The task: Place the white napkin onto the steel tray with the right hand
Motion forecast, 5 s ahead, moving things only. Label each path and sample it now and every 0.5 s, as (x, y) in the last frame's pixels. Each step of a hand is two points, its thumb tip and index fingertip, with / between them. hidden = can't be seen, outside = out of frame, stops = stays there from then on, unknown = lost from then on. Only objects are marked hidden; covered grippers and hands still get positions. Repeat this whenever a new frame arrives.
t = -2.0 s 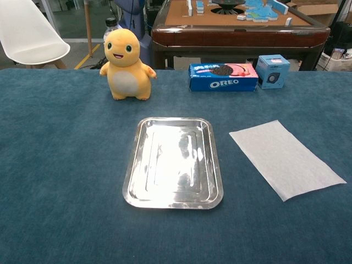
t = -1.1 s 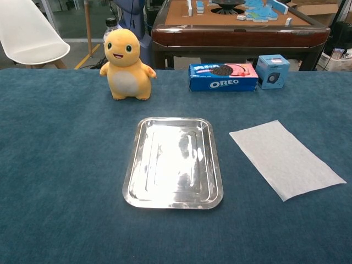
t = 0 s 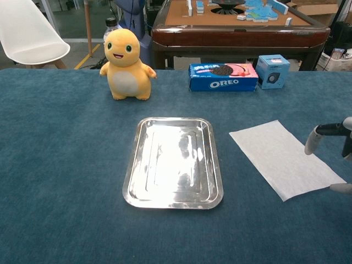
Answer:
white napkin: (285, 159) (285, 159) (285, 159) (285, 159) (285, 159) (284, 158) (282, 152) (282, 151) (283, 152) (287, 147) (287, 138)
right robot hand: (331, 187)/(308, 152) (321, 198)/(298, 165) (307, 202)/(285, 171) (295, 200)/(274, 169) (293, 200)/(273, 170) (289, 197)/(269, 167) (282, 185)/(267, 164) (283, 180)/(268, 163) (282, 177)/(275, 170) (285, 165)/(283, 159) (278, 136)/(278, 132)

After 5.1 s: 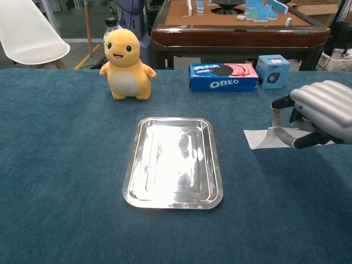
white napkin: (287, 136) (281, 125) (258, 110) (228, 100) (195, 94) (167, 99) (165, 106) (168, 116) (172, 123) (178, 131) (182, 139)
right robot hand: (276, 130)/(277, 127) (256, 110)/(259, 104) (230, 93)/(233, 88) (201, 82)/(203, 77) (169, 72)/(171, 67) (138, 85)/(140, 80) (135, 96)/(137, 91) (139, 109)/(142, 104) (143, 118)/(146, 113) (148, 128)/(150, 121) (152, 143)/(148, 127)

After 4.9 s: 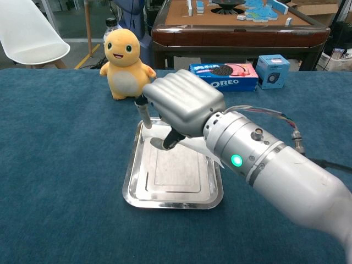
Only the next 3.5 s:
white napkin: (181, 138) (184, 141) (184, 144) (181, 153) (176, 160) stops
right robot hand: (151, 141)/(149, 127) (157, 151)/(145, 124) (158, 157)/(144, 125) (157, 172)/(140, 138) (169, 172)/(150, 136) (205, 144)/(184, 106) (314, 128)/(287, 88) outside

